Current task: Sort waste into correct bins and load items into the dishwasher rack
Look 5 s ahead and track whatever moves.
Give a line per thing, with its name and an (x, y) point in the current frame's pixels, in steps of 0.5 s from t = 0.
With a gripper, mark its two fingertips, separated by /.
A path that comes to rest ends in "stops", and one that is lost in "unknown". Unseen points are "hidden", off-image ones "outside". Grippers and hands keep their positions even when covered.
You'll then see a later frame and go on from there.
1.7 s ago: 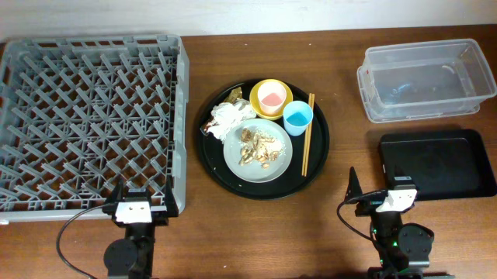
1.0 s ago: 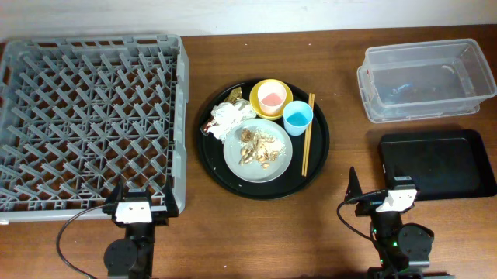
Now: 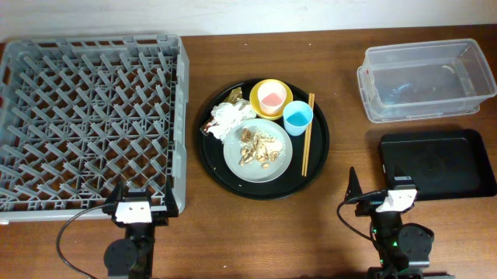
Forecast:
robot's left gripper: (117, 180)/(161, 177) (171, 173)/(210, 203) (156, 125)/(197, 145) (198, 106)/(236, 120) (224, 95)/(260, 108) (247, 69)/(274, 73) (253, 80)/(272, 83) (253, 73)/(270, 76) (251, 87)/(266, 89) (252, 93)/(263, 94) (255, 92)/(261, 93)

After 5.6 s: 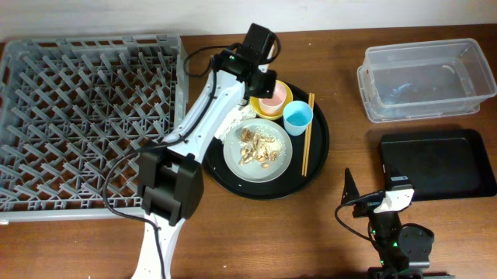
pink cup: (271, 97) hidden hidden hidden hidden (159, 68) (106, 97) (104, 99) (105, 92) (99, 91) (99, 110)
robot's left gripper: (259, 85)/(265, 86) (287, 85)/(293, 87) (283, 90)/(290, 92) (284, 94)/(284, 94) (270, 66)/(270, 66) (125, 56)/(125, 56) (84, 100)/(84, 100) (100, 85)/(100, 85) (86, 90)/(86, 90) (84, 110)/(84, 110) (69, 85)/(69, 85)

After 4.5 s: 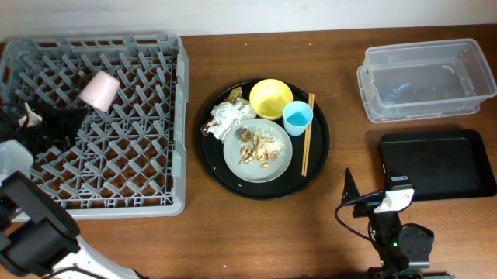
pink cup: (99, 91) (99, 110) (99, 112) (102, 109) (101, 111) (100, 112) (98, 113) stops
blue cup: (297, 118) (297, 118) (297, 118) (297, 118) (297, 118) (297, 118) (297, 118) (297, 118) (297, 118) (297, 118) (285, 114)
robot's left gripper: (84, 110)/(84, 110) (69, 85)/(69, 85) (86, 91)/(86, 91) (83, 100)/(83, 100) (97, 91)/(97, 91) (75, 99)/(75, 99) (88, 98)/(88, 98) (54, 91)/(76, 80) (216, 63)/(254, 70) (267, 101)/(293, 110) (274, 106)/(287, 110)

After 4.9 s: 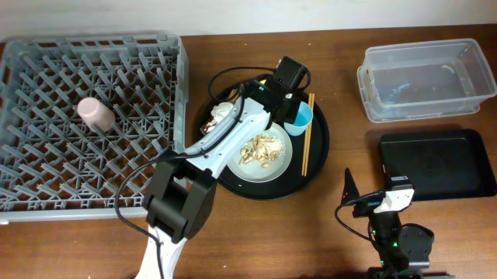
blue cup: (297, 118) (238, 97) (178, 76) (54, 105) (23, 107) (32, 83) (62, 51) (67, 61) (54, 70) (66, 72) (78, 75)
wooden chopstick: (307, 134) (299, 134) (291, 135) stops
robot's left gripper: (273, 103)/(289, 107) (288, 100)/(288, 100) (190, 63)/(190, 63) (34, 112)/(34, 112) outside (36, 58)/(36, 58) (61, 48)/(61, 48) (89, 47)/(89, 47) (57, 58)/(57, 58) (90, 56)/(92, 57) (50, 40)/(68, 39)

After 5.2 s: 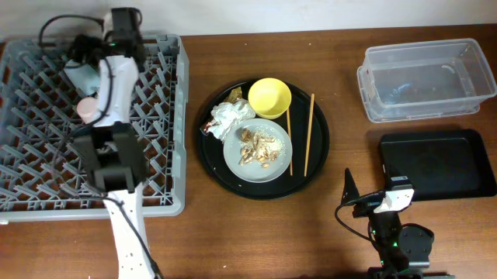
robot's left gripper: (67, 55)/(100, 64) (40, 22)/(83, 12) (55, 56)/(55, 56) (72, 64)/(72, 64) (76, 60)/(76, 60) (162, 94)/(184, 84) (224, 92)/(245, 91) (84, 120)/(120, 96) (72, 125)/(106, 99) (142, 105)/(173, 92) (234, 110)/(260, 109)
robot's right gripper: (348, 170)/(388, 165) (348, 170)/(388, 165) (348, 170)/(388, 165) (348, 170)/(388, 165) (348, 170)/(388, 165) (348, 170)/(388, 165) (348, 170)/(388, 165) (328, 180)/(357, 169) (328, 178)/(337, 169) (349, 132)/(387, 135) (388, 122)/(433, 136)

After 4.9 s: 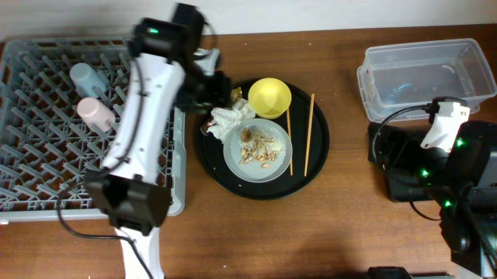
wooden chopstick: (309, 135) (309, 135) (309, 135) (309, 135) (309, 135) (309, 135) (306, 131) (226, 95) (164, 72) hidden hidden
robot's left gripper: (205, 108)/(231, 104) (304, 128)/(327, 131) (303, 126)/(323, 127) (305, 119)/(322, 120) (307, 124)/(315, 125) (303, 125)/(318, 126) (307, 131)/(307, 131) (230, 74)/(231, 74) (145, 63)/(146, 63) (165, 74)/(167, 74) (155, 61)/(180, 57)
robot's right gripper: (371, 125)/(415, 133) (459, 131)/(495, 168) (446, 135)/(480, 169) (440, 139)/(475, 172) (418, 152)/(451, 179) (415, 155)/(447, 181) stops

